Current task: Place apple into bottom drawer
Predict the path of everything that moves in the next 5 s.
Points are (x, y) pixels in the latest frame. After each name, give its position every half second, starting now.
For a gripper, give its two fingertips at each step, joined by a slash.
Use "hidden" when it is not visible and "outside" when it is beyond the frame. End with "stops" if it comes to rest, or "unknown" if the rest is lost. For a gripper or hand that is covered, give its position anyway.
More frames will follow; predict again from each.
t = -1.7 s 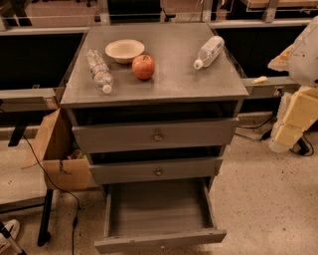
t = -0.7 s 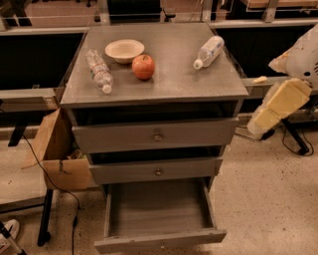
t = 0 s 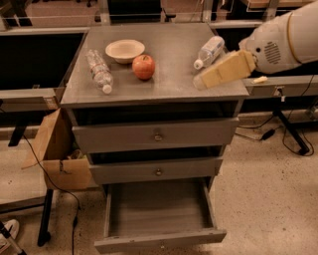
robot gripper: (197, 84)/(199, 79) (196, 77)/(198, 72) (181, 74)/(182, 69) (152, 70)/(154, 66) (126, 60)/(127, 56) (113, 52)/(115, 49) (112, 52)/(114, 49) (111, 60)/(114, 55) (116, 67)/(120, 63) (119, 72)/(137, 66) (123, 76)/(143, 66)

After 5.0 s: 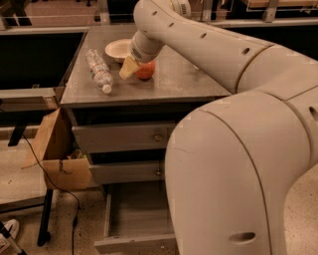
red apple: (144, 67) (149, 66) (154, 65) (158, 65) (158, 76) (174, 110) (180, 121) (179, 127) (174, 147) (170, 166) (167, 177)
robot gripper: (123, 76)/(143, 66) (130, 74)/(148, 64) (138, 71)/(153, 62) (143, 70)/(156, 59) (144, 82)/(154, 67) (161, 117)/(170, 99) (167, 129)/(177, 110) (167, 136)/(176, 116) (163, 154)/(172, 136) (159, 173)/(168, 156) (156, 184)/(166, 168)

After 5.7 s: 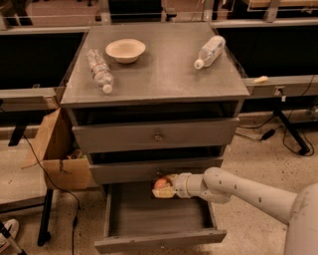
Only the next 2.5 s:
red apple: (163, 187) (168, 199) (172, 207) (173, 211) (175, 214) (175, 220)
robot gripper: (154, 193)/(163, 179) (160, 204)/(168, 191) (164, 212)/(171, 199) (165, 215)/(172, 203) (167, 216)/(174, 207) (167, 217)/(175, 210)

